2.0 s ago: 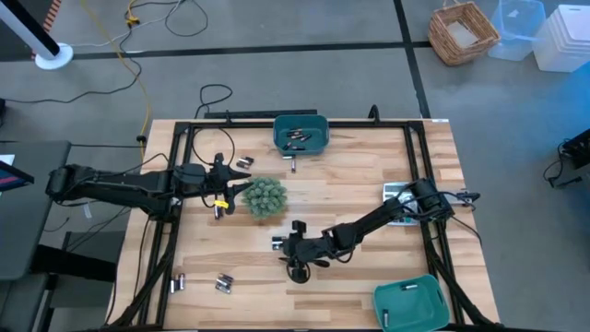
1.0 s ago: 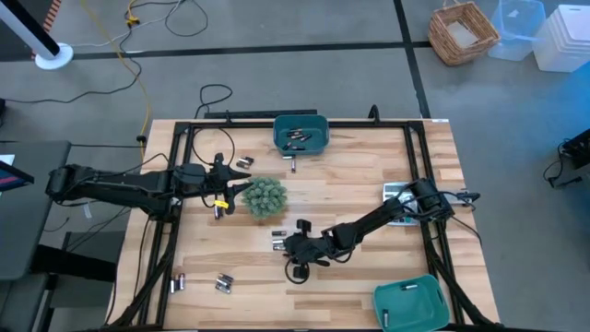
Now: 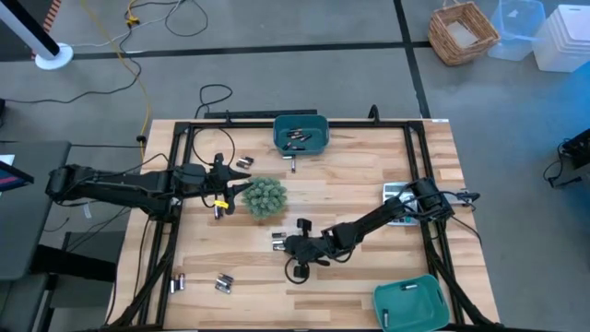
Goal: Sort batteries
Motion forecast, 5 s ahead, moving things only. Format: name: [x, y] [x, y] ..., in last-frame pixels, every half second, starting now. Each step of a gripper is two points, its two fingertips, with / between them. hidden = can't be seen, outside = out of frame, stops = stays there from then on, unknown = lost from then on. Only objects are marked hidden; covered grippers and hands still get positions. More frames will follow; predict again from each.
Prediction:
silver battery: [280, 248] [280, 250] [280, 253] [301, 255] [334, 257] [368, 259] [397, 276] [407, 287] [412, 296] [417, 303] [420, 306]
silver battery: [408, 287] [408, 287] [408, 287] [408, 287] [408, 287] [408, 287] [408, 287] [408, 287] [421, 302] [428, 311] [428, 311]
robot's right gripper: [285, 253]/[285, 250] [285, 253]/[285, 250] [285, 258]/[285, 255] [290, 251]/[290, 248] [319, 238]/[319, 235] [368, 249]/[367, 246] [412, 275]/[409, 272] [414, 291]/[410, 286] [411, 294]/[401, 279] [355, 237]/[354, 221] [317, 200]/[320, 185]

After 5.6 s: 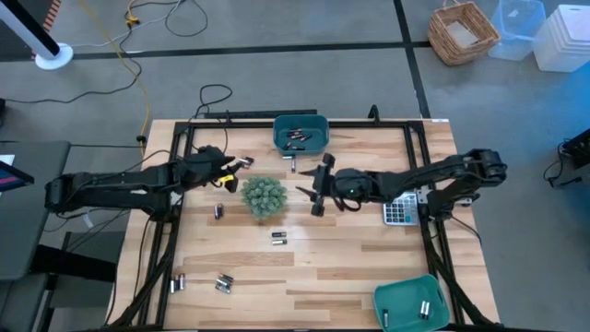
silver battery: [217, 212] hidden hidden hidden hidden hidden hidden hidden hidden hidden [306, 237]
black and copper battery: [221, 210] [221, 210] [221, 210] [221, 210] [221, 210] [222, 211] [222, 211] [233, 211] [244, 211] [249, 211] hidden
robot's left gripper: [236, 158]/[242, 164] [230, 183]/[234, 189] [211, 204]/[217, 210] [210, 213]/[217, 218] [213, 212]/[220, 217] [211, 213]/[218, 218] [209, 215]/[213, 217] [209, 217]/[211, 219] [224, 215]/[225, 217] [263, 219]/[263, 222] [312, 235]/[311, 238]
robot's right gripper: [295, 187]/[299, 174] [297, 185]/[300, 172] [298, 187]/[301, 173] [299, 188]/[302, 175] [299, 189]/[302, 175] [298, 189]/[302, 176] [298, 189]/[302, 176] [298, 190]/[302, 176] [302, 194]/[305, 180] [328, 201]/[329, 185] [356, 215]/[354, 197]

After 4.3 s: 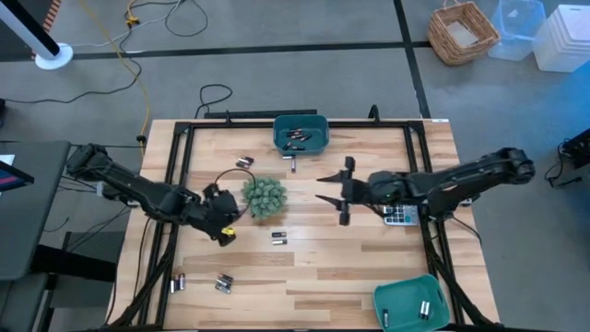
silver battery: hidden [293, 229] [325, 250] [358, 271] [379, 284] [386, 283] [388, 288] [387, 291] [386, 295] [399, 298] [406, 288]
robot's left gripper: [242, 213]/[243, 215] [292, 228]/[292, 231] [339, 251]/[339, 253] [367, 277]/[366, 279] [376, 285]/[374, 287] [385, 282]/[384, 284] [385, 288]/[384, 290] [383, 295]/[381, 298] [382, 293]/[380, 297] [385, 288]/[381, 294] [383, 280]/[379, 285]
robot's right gripper: [316, 197]/[318, 182] [345, 207]/[344, 190] [363, 224]/[360, 206] [375, 232]/[370, 213] [380, 235]/[375, 216] [383, 232]/[378, 213] [384, 231]/[379, 212] [385, 231]/[380, 211] [385, 231]/[380, 211] [384, 231]/[379, 212] [387, 236]/[381, 217]

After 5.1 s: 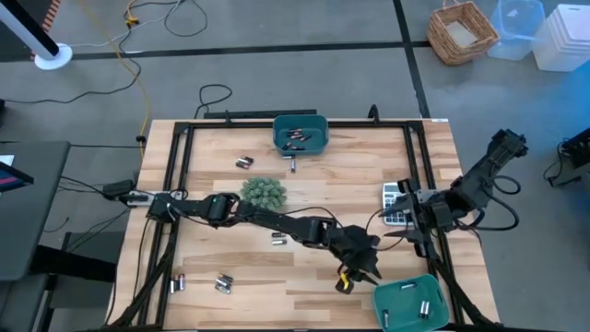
black and copper battery: [278, 234] hidden hidden [278, 234] [278, 234] [278, 234] [278, 234] [278, 233] [278, 231] [280, 224] [289, 176]
robot's left gripper: [380, 281]/[377, 286] [376, 273]/[376, 273] [323, 236]/[323, 236] [268, 217]/[268, 217] [245, 211]/[245, 211] [242, 209]/[242, 209] stops
robot's right gripper: [387, 236]/[382, 217] [386, 238]/[381, 219] [382, 235]/[378, 216] [332, 218]/[332, 200] [293, 233]/[293, 219] [282, 242]/[281, 229] [281, 239]/[281, 227] [282, 237]/[282, 228] [282, 231]/[282, 230] [283, 226]/[283, 225] [294, 181]/[294, 180]

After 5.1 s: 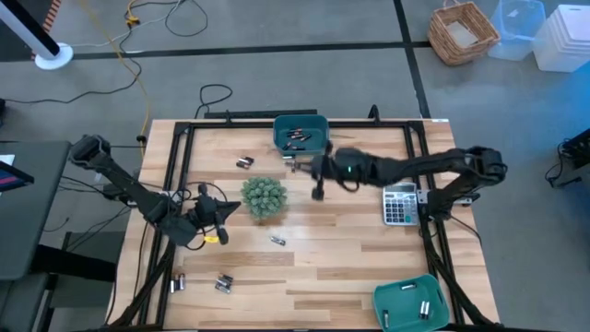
black and copper battery: [291, 164] [289, 155] [287, 146] [285, 137] [283, 141] stops
robot's left gripper: [242, 203]/[242, 203] [242, 196]/[242, 196] [242, 196]/[242, 196] [241, 197]/[241, 197] [241, 201]/[241, 201] [239, 205]/[239, 205] [242, 216]/[247, 225] [247, 211]/[256, 224] [248, 206]/[257, 219] stops
robot's right gripper: [296, 166]/[296, 165] [300, 129]/[300, 128] [294, 127]/[301, 119] [284, 153]/[289, 143] [281, 166]/[286, 155] [305, 187]/[309, 176] [305, 199]/[309, 188] stops

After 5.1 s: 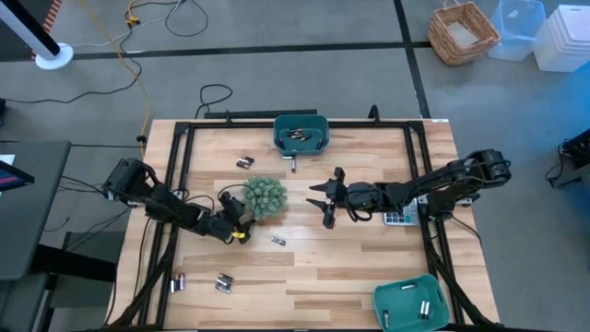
black and copper battery: hidden hidden [248, 216] [247, 217] [250, 203] [253, 188] [256, 174] [286, 145] [299, 134] stops
robot's left gripper: [249, 204]/[256, 218] [250, 203]/[257, 217] [251, 205]/[256, 215] [250, 209]/[256, 219] [252, 217]/[255, 230] [247, 205]/[248, 219] [259, 167]/[262, 180] [283, 137]/[287, 149] [292, 120]/[299, 131] [283, 127]/[288, 140] [256, 161]/[258, 175]
robot's right gripper: [306, 200]/[309, 188] [306, 200]/[309, 188] [306, 200]/[309, 188] [306, 200]/[309, 188] [306, 200]/[309, 188] [306, 200]/[309, 188] [306, 200]/[309, 188] [307, 201]/[310, 190] [309, 203]/[312, 191] [310, 205]/[313, 193] [309, 212]/[310, 200]

